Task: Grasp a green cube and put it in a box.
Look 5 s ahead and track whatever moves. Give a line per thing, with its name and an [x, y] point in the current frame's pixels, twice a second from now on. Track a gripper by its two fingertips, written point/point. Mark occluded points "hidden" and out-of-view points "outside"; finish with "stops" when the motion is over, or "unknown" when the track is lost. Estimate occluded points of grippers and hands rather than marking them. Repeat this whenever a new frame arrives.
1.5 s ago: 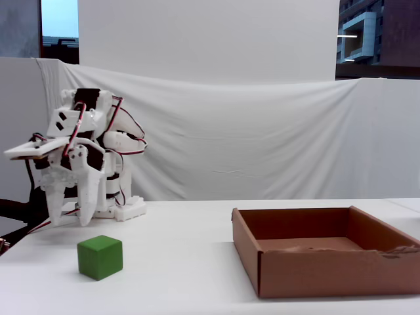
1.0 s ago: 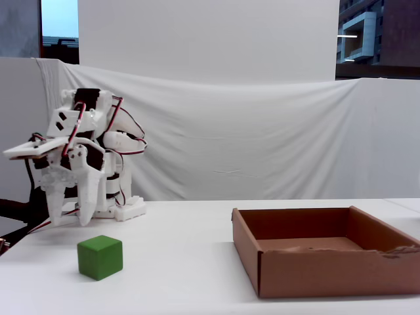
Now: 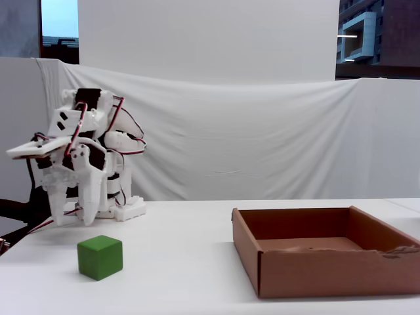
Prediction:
white robot gripper: [59, 224]/[87, 224] [64, 219]/[96, 218] [68, 213]/[106, 213] [72, 210]/[114, 208] [73, 212]/[122, 207] [78, 215]/[130, 207] [75, 223]/[127, 214] [51, 228]/[107, 220] [59, 237]/[114, 226] [68, 245]/[121, 233] [74, 254]/[126, 240]

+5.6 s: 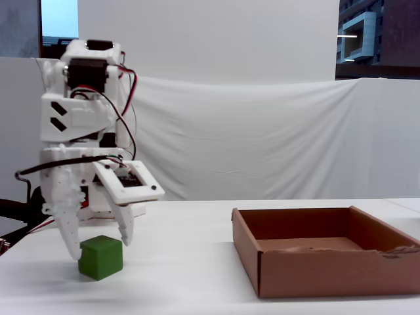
green cube: [100, 257] [99, 258] [97, 259] [100, 254] [106, 245] [137, 213] [173, 186] [208, 175] [231, 178] [247, 191] [263, 204]
white robot gripper: [77, 259]/[127, 245] [77, 261]/[121, 248] [79, 263]/[118, 250] [82, 260]/[120, 247] [88, 250]/[126, 236] [121, 218]/[153, 205] [160, 190]/[186, 178] [197, 179]/[219, 168] [222, 182]/[241, 172] [239, 196]/[256, 184] [256, 209]/[271, 197]

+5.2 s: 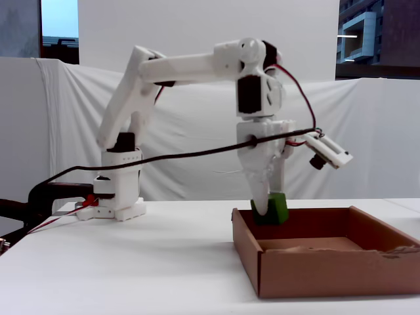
green cube: [270, 209] [269, 217] [268, 225] [268, 230] [268, 233] [268, 237] stops
white robot gripper: [262, 214]/[278, 202] [262, 222]/[276, 210] [261, 230]/[275, 218] [223, 218]/[243, 209] [161, 194]/[192, 188] [98, 169]/[140, 167] [77, 200]/[111, 199] [60, 225]/[89, 226] stops

